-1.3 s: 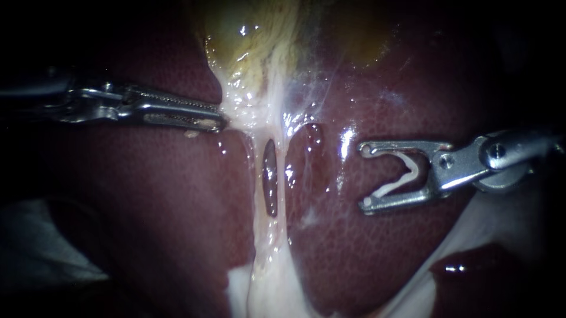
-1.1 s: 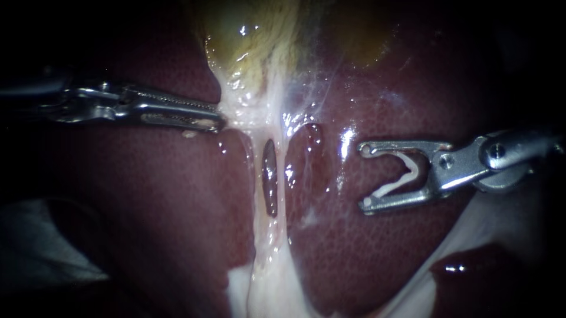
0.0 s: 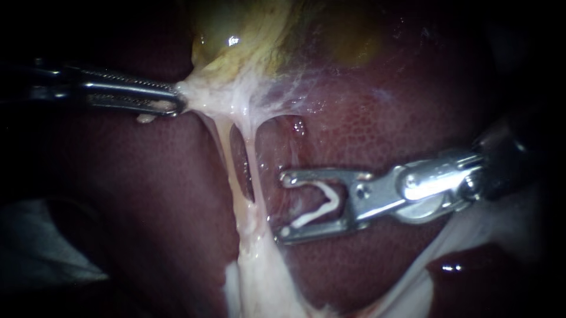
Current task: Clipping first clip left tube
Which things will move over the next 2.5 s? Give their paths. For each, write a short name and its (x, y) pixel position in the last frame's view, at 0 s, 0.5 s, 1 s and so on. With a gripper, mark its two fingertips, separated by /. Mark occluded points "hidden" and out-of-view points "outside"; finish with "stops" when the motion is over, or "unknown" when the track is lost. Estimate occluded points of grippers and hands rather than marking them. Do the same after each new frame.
white surgical clip: (315, 204) (282, 207) (261, 207) (242, 224) (234, 236) (229, 230)
right gripper: (281, 178)/(278, 236) (253, 184)/(247, 235) (232, 186)/(231, 237) (209, 203)/(213, 254) (199, 222)/(204, 262) (195, 227)/(196, 243)

